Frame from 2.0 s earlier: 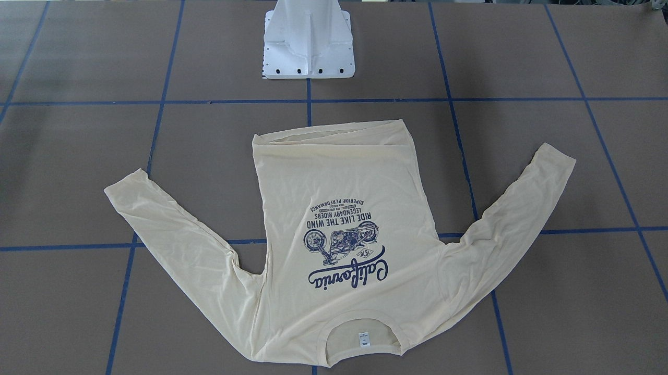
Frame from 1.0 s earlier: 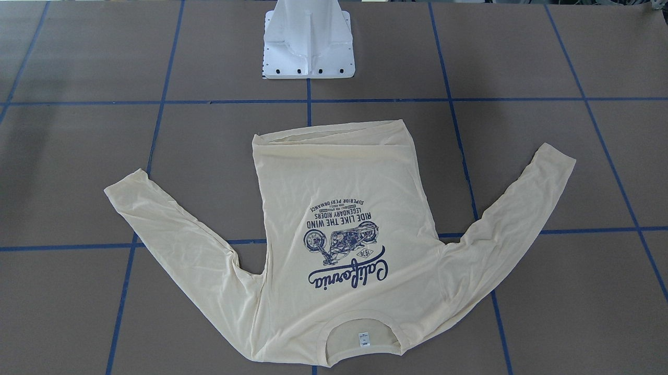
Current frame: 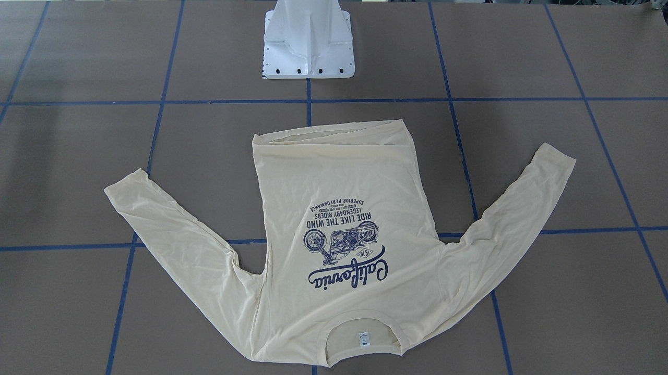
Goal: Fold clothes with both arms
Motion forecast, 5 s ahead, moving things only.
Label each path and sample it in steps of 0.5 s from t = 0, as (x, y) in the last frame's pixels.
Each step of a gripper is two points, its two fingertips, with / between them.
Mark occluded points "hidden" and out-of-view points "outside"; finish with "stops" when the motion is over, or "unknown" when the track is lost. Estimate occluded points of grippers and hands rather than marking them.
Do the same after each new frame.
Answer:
robot's right gripper: outside (47, 164)/(3, 172) (99, 175)/(63, 182) (115, 185)/(83, 191) (122, 189)/(96, 193) (123, 191)/(105, 195) (114, 193)/(113, 193) (101, 182)/(100, 183) (85, 172)/(84, 172) (80, 172)/(79, 173) (110, 201)/(109, 201)

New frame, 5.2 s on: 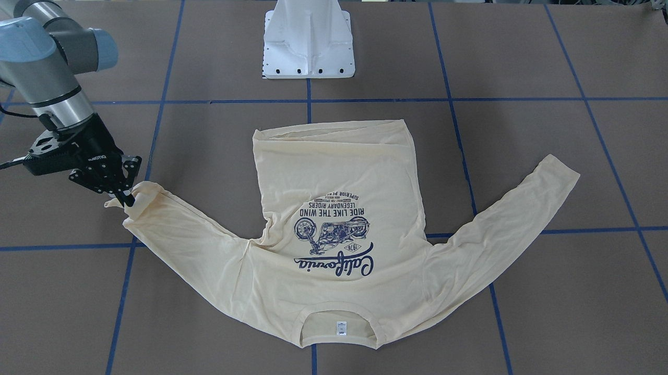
cream long-sleeve printed shirt: (339, 242) (351, 242) (356, 241) (361, 240) stops
robot's left gripper: outside outside outside outside outside outside outside outside outside/(654, 155) (664, 170)/(617, 159) (641, 180)/(600, 172)
robot's right gripper: (130, 205)/(129, 205) (209, 201)/(207, 202) (321, 241)/(319, 241) (406, 239)/(405, 239) (442, 236)/(440, 236) (461, 232)/(443, 232) (482, 225)/(440, 225) (414, 215)/(363, 212) (259, 188)/(208, 192) (114, 155)/(59, 165) (9, 145)/outside

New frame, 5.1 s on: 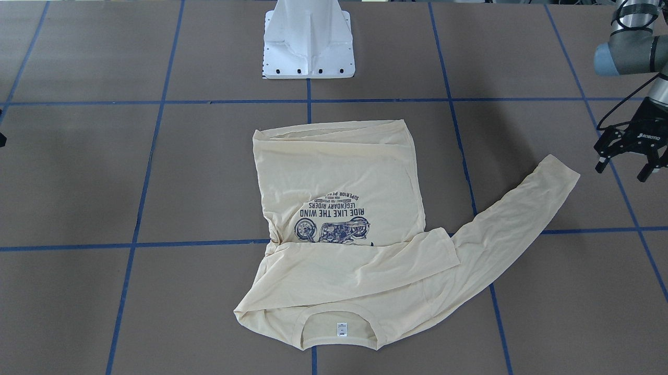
cream long-sleeve printed shirt: (365, 240) (365, 240) (365, 240) (365, 240) (365, 240) (365, 240) (365, 240) (364, 240) (360, 239) (356, 239) (351, 236)
robot's left gripper: (639, 181)/(599, 173) (601, 183)/(572, 176) (590, 183)/(567, 177) (587, 182)/(568, 178) (582, 181)/(565, 178) (579, 181)/(567, 178) (573, 179)/(573, 179) (558, 173)/(558, 172) (529, 184)/(529, 184) (466, 199)/(466, 199) (362, 216)/(362, 216)
robot's right gripper: (3, 145)/outside outside outside outside stops

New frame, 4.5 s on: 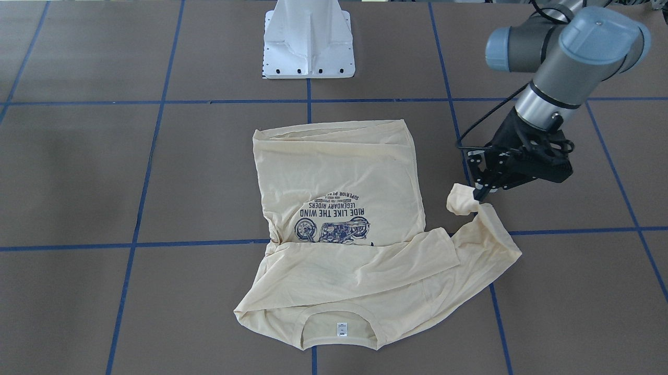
cream long-sleeve printed shirt: (356, 239) (351, 236) (347, 234) stops
robot's left gripper: (465, 199)/(465, 199) (361, 217)/(361, 217) (289, 239)/(288, 239) (258, 263)/(258, 263) (251, 270)/(239, 270) (273, 260)/(226, 255) (343, 207)/(301, 198) (415, 160)/(376, 149) (447, 147)/(410, 139) (441, 136)/(407, 132) (428, 133)/(402, 131)
robot's right gripper: outside outside outside outside outside outside (37, 151)/outside (124, 137)/(81, 144) (187, 125)/(149, 128) (203, 118)/(167, 121) (202, 120)/(165, 122)

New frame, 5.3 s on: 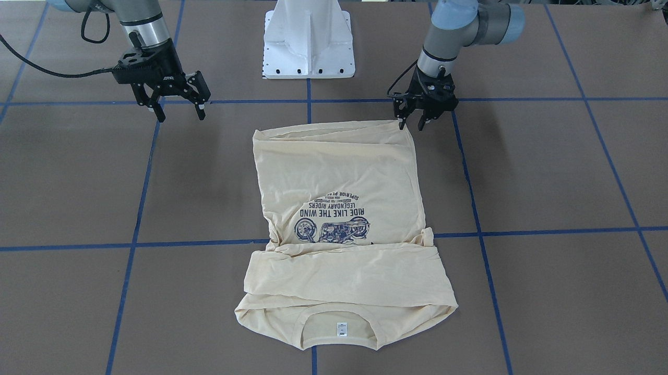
robot's left gripper: (418, 129)/(398, 128) (410, 124)/(395, 123) (404, 123)/(399, 123) (402, 123)/(401, 123) (400, 121)/(400, 121) (400, 121)/(400, 121) (400, 121)/(400, 121) (400, 121)/(399, 121) (399, 121)/(399, 121) (398, 119)/(397, 119) (389, 85)/(388, 85)
robot's right gripper: (202, 120)/(165, 122) (202, 119)/(166, 122) (203, 119)/(166, 122) (205, 119)/(169, 121) (230, 122)/(195, 124) (263, 126)/(232, 126) (257, 131)/(242, 131) (263, 134)/(248, 134) (261, 135)/(251, 135) (256, 135)/(256, 135) (241, 108)/(240, 109)

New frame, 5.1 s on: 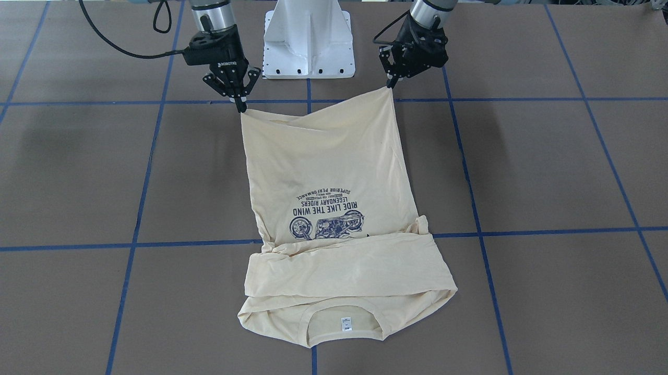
cream long-sleeve printed shirt: (336, 222) (320, 146) (318, 148) (318, 159) (321, 170) (322, 177) (324, 184) stops
robot's left gripper: (388, 79)/(388, 79) (388, 22)/(387, 22) (384, 6)/(383, 6) (384, 64)/(384, 64) (399, 108)/(399, 108) (409, 143)/(409, 143) (409, 170)/(408, 170) (408, 190)/(408, 190) (417, 200)/(417, 200) (420, 200)/(418, 200) (435, 191)/(400, 189)
robot's right gripper: (238, 103)/(237, 103) (221, 31)/(221, 31) (219, 29)/(219, 29) (235, 78)/(235, 78) (227, 105)/(227, 105) (228, 149)/(228, 149) (233, 189)/(232, 189) (232, 226)/(232, 226) (227, 232)/(226, 232) (232, 233)/(229, 233) (249, 231)/(211, 228)

